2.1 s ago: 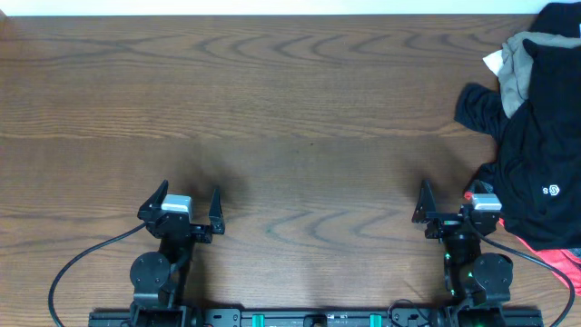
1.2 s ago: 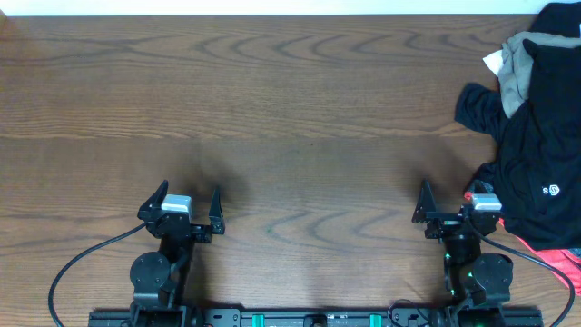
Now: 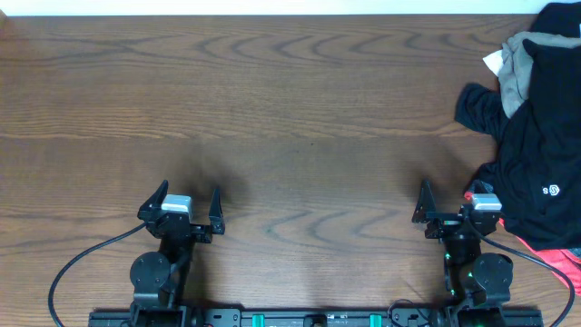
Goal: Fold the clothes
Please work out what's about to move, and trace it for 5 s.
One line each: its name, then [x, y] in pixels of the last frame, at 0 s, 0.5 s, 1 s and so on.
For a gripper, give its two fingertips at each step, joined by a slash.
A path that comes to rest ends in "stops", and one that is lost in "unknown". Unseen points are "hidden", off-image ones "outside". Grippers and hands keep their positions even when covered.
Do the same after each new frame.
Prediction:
black polo shirt with white logo: [544, 153] [544, 153] [544, 153] [544, 153] [544, 153] [544, 153] [543, 146] [503, 139] [420, 141] [409, 144] [409, 145]
robot's left gripper: [167, 181]/[216, 187] [167, 181]/[216, 187] [159, 174]/[210, 178] [155, 153]/[207, 153] [156, 152]/[208, 151] [156, 151]/[208, 151] [156, 151]/[208, 151] [156, 151]/[208, 150] [156, 150]/[208, 150] [163, 151]/[213, 150] [201, 125]/[243, 128]
robot's right gripper: [425, 181]/[474, 181] [425, 181]/[473, 181] [434, 180]/[485, 182] [434, 159]/[486, 161] [525, 160]/[576, 182] [519, 188]/[562, 210] [519, 191]/[519, 191] [420, 96]/[420, 96] [274, 93]/[281, 89] [329, 98]/[344, 96] [423, 158]/[448, 162]

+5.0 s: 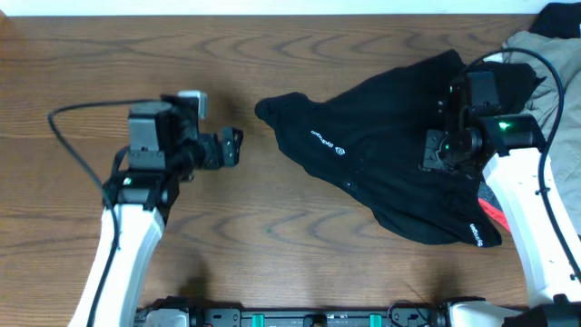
black polo shirt with white logo: [409, 145] [409, 145] [409, 145] [387, 130] [312, 99] stops
robot's left gripper: [199, 128]/[241, 131] [259, 131]/[291, 131] [280, 127]/[304, 125] [281, 99]/[282, 99] [206, 76]/[237, 62] [263, 173]/[295, 157] [294, 195]/[329, 181] [306, 199]/[331, 189] [320, 202]/[330, 197] [311, 206]/[326, 199] [317, 206]/[336, 204]
robot's right gripper: [422, 157]/[447, 161] [421, 165]/[447, 169] [422, 169]/[447, 173] [428, 170]/[441, 172] [426, 167]/[440, 169] [423, 156]/[441, 159] [427, 159]/[444, 162] stops

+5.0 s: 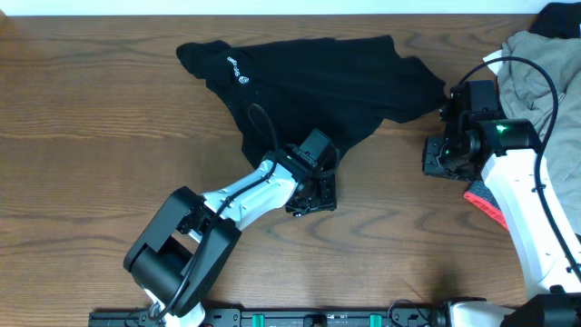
black polo shirt with white logo: [310, 99] [310, 99] [306, 103] [302, 107] [300, 108] [300, 108] [300, 108] [300, 108] [301, 110] [307, 90] [316, 143]
robot's left gripper: [317, 206]/[336, 204] [325, 198]/[329, 197] [289, 203]/[290, 202] [215, 178]/[216, 178] [199, 180]/[199, 180] [198, 179]/[199, 178] [198, 178]/[199, 177] [198, 178]/[200, 177] [199, 175]/[200, 175] [178, 122]/[179, 122] [106, 119]/[108, 119]
robot's right gripper: [427, 163]/[444, 165] [427, 163]/[444, 166] [427, 161]/[444, 163] [424, 146]/[439, 148] [415, 145]/[430, 147] [402, 143]/[416, 146] [398, 148]/[413, 152] [403, 145]/[406, 145] [408, 151]/[408, 151] [467, 82]/[467, 82] [527, 83]/[527, 83]

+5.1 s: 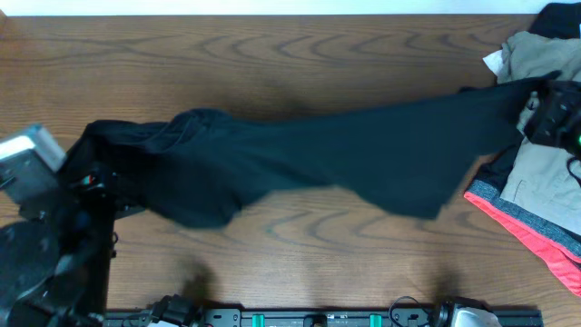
black polo shirt with white logo: [318, 153] [336, 164] [337, 66] [332, 63] [325, 113] stops
robot's left gripper: [95, 125]/[97, 124] [153, 78]/[155, 78] outside [194, 86]/[195, 86] [201, 172]/[202, 172] [200, 195]/[201, 195] [200, 214]/[201, 213] [213, 160]/[214, 159] [216, 118]/[217, 118] [202, 117]/[231, 110] [206, 142]/[223, 139]
robot's right gripper: [542, 81]/[542, 81] [511, 64]/[511, 64] [498, 9]/[498, 9] [493, 74]/[493, 74] [467, 164]/[467, 164] [472, 182]/[472, 182] [465, 198]/[465, 198] [463, 172]/[463, 172] [463, 150]/[463, 150] [452, 140]/[461, 143] [429, 143]/[435, 144]

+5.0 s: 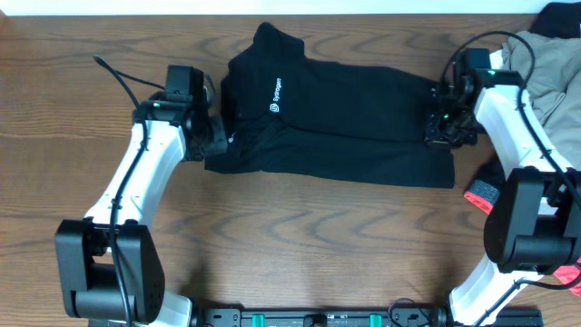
robot's left gripper: [206, 142]/[223, 139] [224, 141]/[239, 139] [237, 147]/[246, 146] [250, 140]/[251, 140] [256, 108]/[257, 108] [231, 117]/[253, 111] [234, 115]/[235, 115] [245, 93]/[246, 93] [246, 103]/[247, 103] [207, 105]/[227, 98] [208, 157]/[228, 147]
robot's right gripper: [429, 143]/[435, 144] [420, 151]/[424, 151] [420, 151]/[421, 151] [416, 166]/[416, 166] [416, 166]/[416, 166] [416, 167]/[416, 167] [416, 167]/[416, 167] [416, 170]/[416, 170] stops

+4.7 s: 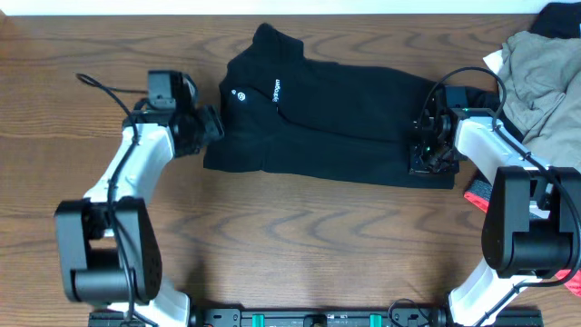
black polo shirt with white logo: [326, 117] [325, 121] [318, 132] [309, 147] [305, 153] stops
robot's left gripper: [202, 135]/[224, 125] [218, 158]/[220, 157] [195, 196]/[196, 196] [193, 211]/[194, 210] [191, 211]/[192, 211] [149, 120]/[175, 109] [174, 94]/[198, 88] [191, 57]/[212, 53] [205, 71]/[224, 68] [232, 71]/[238, 71] [223, 61]/[228, 61]
robot's right gripper: [416, 171]/[416, 171] [417, 172]/[417, 172] [418, 176]/[418, 176] [422, 185]/[422, 185] [427, 183]/[427, 183] [445, 117]/[453, 118] [422, 113]/[440, 113] [410, 88]/[433, 88] [409, 94]/[431, 94] [414, 98]/[426, 98] [438, 87]/[448, 90]

